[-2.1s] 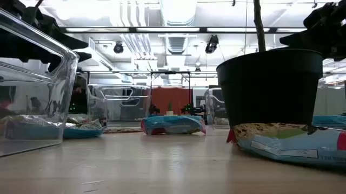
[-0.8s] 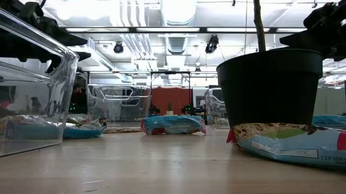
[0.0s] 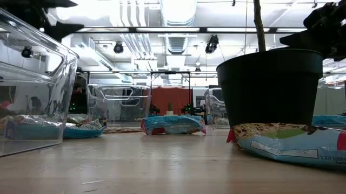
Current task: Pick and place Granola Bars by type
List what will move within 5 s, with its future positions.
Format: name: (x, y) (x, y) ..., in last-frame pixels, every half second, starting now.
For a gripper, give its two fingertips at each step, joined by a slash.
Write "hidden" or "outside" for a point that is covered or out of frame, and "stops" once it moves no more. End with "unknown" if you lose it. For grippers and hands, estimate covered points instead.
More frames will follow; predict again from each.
robot's left gripper: (89, 32)/(86, 14) (91, 12)/outside (89, 7)/(101, 1) (86, 24)/(100, 24) (79, 52)/(94, 53) (73, 77)/(88, 75) (66, 97)/(82, 95) (64, 110)/(80, 108) (64, 120)/(80, 117) (66, 123)/(80, 121) (70, 122)/(74, 122)

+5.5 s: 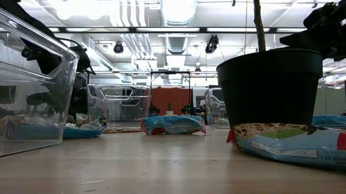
brown granola bar: (76, 119) (74, 100) (79, 75) (88, 54) (98, 35) (118, 25) (155, 23) (181, 17) (195, 16) (208, 16) (216, 16)
robot's left gripper: (72, 122)/(72, 122) (77, 103)/(77, 103) (83, 76)/(83, 76) (88, 51)/(88, 51) (96, 37)/(96, 37) (121, 36)/(121, 36) (156, 28)/(156, 28) (190, 20)/(190, 20) (212, 22)/(212, 22) (216, 19)/(216, 19) (216, 19)/(216, 19)
robot's right gripper: (278, 42)/(269, 52) (278, 42)/(269, 52) (278, 42)/(269, 52) (278, 42)/(269, 52) (278, 42)/(269, 52) (278, 42)/(269, 52) (278, 42)/(269, 52) (278, 42)/(269, 52) (278, 41)/(268, 48) (278, 30)/(268, 42) (274, 25)/(267, 39)

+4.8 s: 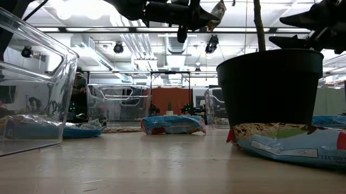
brown granola bar: (216, 16) (217, 15) (219, 15) (220, 16) (220, 17) (221, 23) (231, 41) hidden hidden hidden hidden
robot's left gripper: (216, 19)/(216, 19) (218, 16)/(218, 16) (219, 17)/(219, 17) (219, 18)/(219, 18) (219, 19)/(219, 19) (219, 19)/(219, 19) (207, 21)/(210, 12) (199, 19)/(202, 10) (196, 12)/(198, 2) stops
robot's right gripper: (278, 22)/(268, 38) (269, 18)/(264, 33) (245, 14)/(245, 27) (222, 5)/(223, 19) (216, 6)/(218, 16) (217, 12)/(217, 12) (225, 35)/(226, 35) (247, 61)/(247, 61) (260, 78)/(260, 78) (270, 104)/(270, 104) (274, 113)/(275, 113)

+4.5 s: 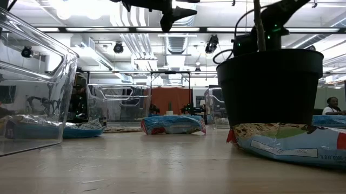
robot's left gripper: (196, 12)/(198, 2) (195, 12)/(197, 2) (195, 13)/(197, 3) (188, 13)/(190, 4) (168, 21)/(170, 12) (151, 25)/(152, 15) (135, 40)/(135, 30) (106, 60)/(110, 51) (71, 76)/(79, 70) (60, 97)/(70, 90) (56, 106)/(68, 100)
robot's right gripper: (270, 104)/(270, 104) (274, 113)/(275, 113) (271, 113)/(276, 112) (249, 93)/(255, 93) (229, 65)/(234, 67) (222, 58)/(227, 61) (220, 57)/(225, 60) (221, 57)/(225, 61) (223, 59)/(227, 62) (231, 63)/(235, 66) (247, 51)/(251, 57)

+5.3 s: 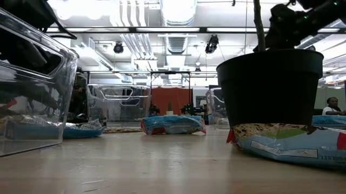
robot's left gripper: (60, 108)/(71, 101) (59, 109)/(71, 103) (62, 109)/(73, 102) (64, 108)/(75, 101) (65, 106)/(76, 98) (66, 105)/(77, 98) (66, 105)/(77, 97) (67, 104)/(78, 96) (67, 104)/(78, 96) (69, 103)/(80, 94) (76, 94)/(85, 85)
robot's right gripper: (253, 51)/(256, 58) (261, 68)/(264, 74) (260, 64)/(263, 71) (284, 28)/(278, 42) (329, 25)/(317, 39) outside outside outside outside outside outside

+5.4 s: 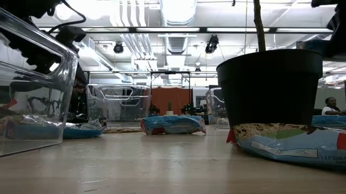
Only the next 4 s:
blue granola bar: (325, 50) (303, 47) (269, 39) (232, 31) (194, 19) (162, 11) (146, 8) stops
robot's left gripper: (77, 93)/(86, 84) (80, 89)/(89, 79) (95, 69)/(102, 60) (112, 37)/(117, 29) (123, 18)/(126, 10) (127, 11)/(129, 2) (132, 6)/outside (137, 4)/outside outside
robot's right gripper: (327, 55)/(326, 55) (294, 51)/(294, 51) (263, 34)/(263, 34) (226, 31)/(226, 31) (186, 18)/(186, 19) (154, 8)/(154, 8) (137, 1)/(137, 1) stops

